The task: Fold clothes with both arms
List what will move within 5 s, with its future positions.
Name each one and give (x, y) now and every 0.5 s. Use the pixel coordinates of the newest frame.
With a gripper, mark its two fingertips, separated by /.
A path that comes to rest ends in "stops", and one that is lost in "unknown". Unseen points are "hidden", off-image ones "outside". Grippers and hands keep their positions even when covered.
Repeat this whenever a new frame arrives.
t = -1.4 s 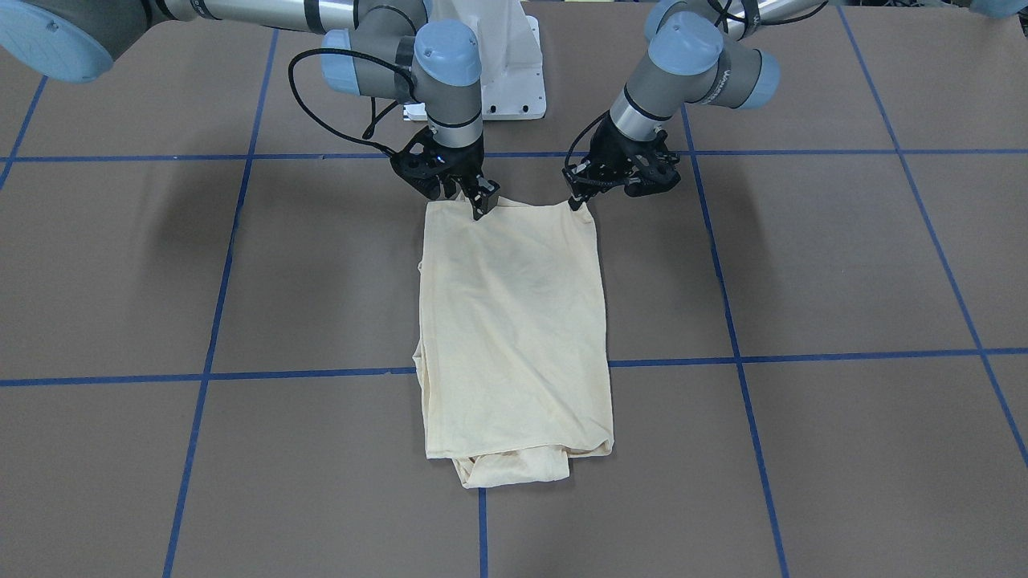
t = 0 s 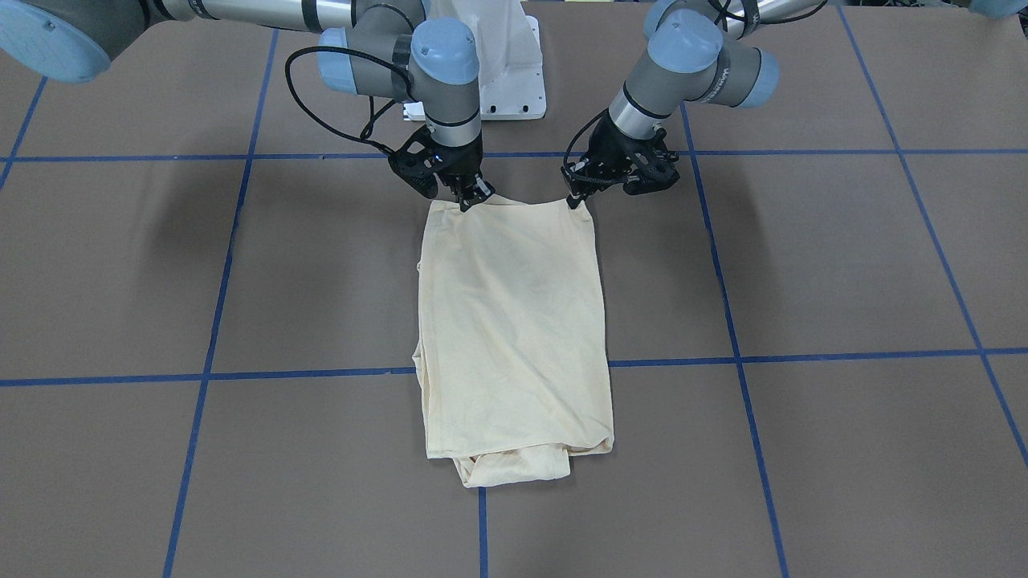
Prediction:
cream cloth garment: (514, 339) (513, 314) (513, 289) (513, 270) (514, 278) (520, 295) (526, 313) (528, 317) stops
robot's left gripper: (571, 207)/(570, 207) (558, 173)/(557, 173) (545, 141)/(543, 141) (544, 133)/(542, 133) (564, 152)/(563, 153) (594, 204)/(592, 204) (607, 256)/(606, 256) (622, 278)/(621, 279) (617, 294)/(615, 294) (615, 296)/(612, 297) (648, 296)/(611, 307)
robot's right gripper: (465, 209)/(463, 208) (444, 192)/(442, 190) (439, 167)/(437, 166) (446, 172)/(444, 171) (455, 195)/(453, 194) (476, 237)/(474, 237) (494, 284)/(492, 283) (495, 337)/(493, 336) (501, 343)/(499, 343) (503, 345)/(501, 345) (512, 359)/(477, 347)

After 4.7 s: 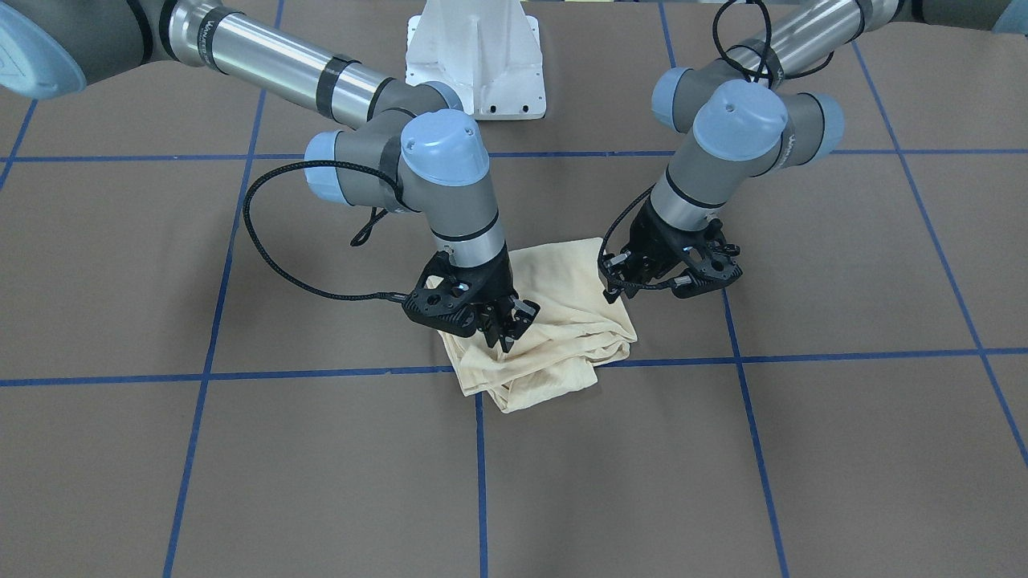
robot's left gripper: (623, 296)/(609, 300) (662, 294)/(616, 308) (703, 279)/(653, 287) (724, 275)/(672, 281) (737, 282)/(685, 288) (750, 291)/(698, 298) (758, 296)/(706, 304) (784, 300)/(727, 300) (835, 284)/(772, 276) (957, 277)/(883, 261) outside/(993, 273)
robot's right gripper: (504, 348)/(498, 346) (520, 356)/(471, 341) (528, 327)/(468, 324) (507, 330)/(449, 343) (518, 343)/(462, 358) (531, 363)/(475, 379) (540, 374)/(482, 391) (533, 366)/(471, 382) (404, 342)/(334, 351) (191, 304)/(110, 319) outside

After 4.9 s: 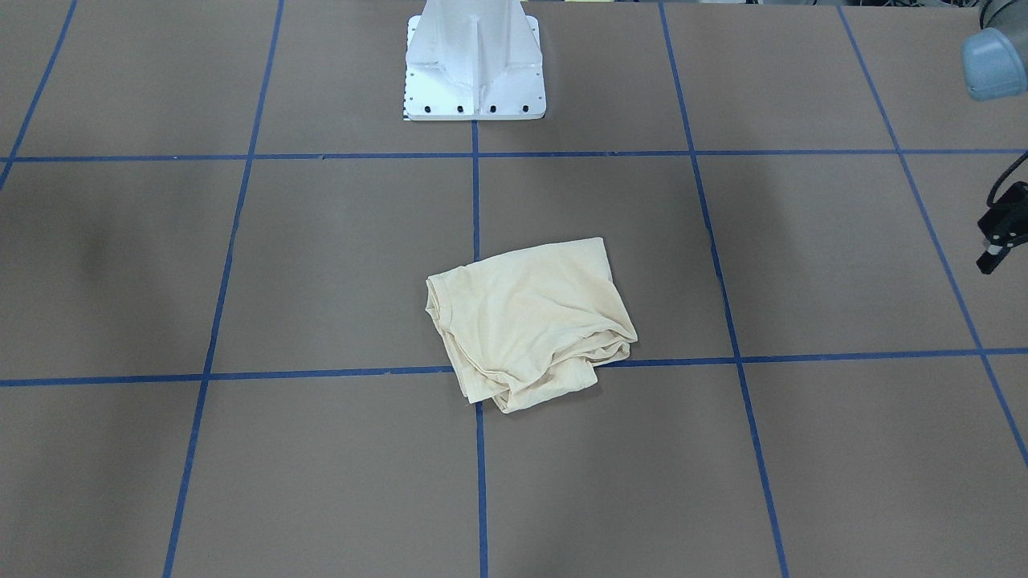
robot's left gripper: outside/(983, 272) outside outside outside outside outside stops

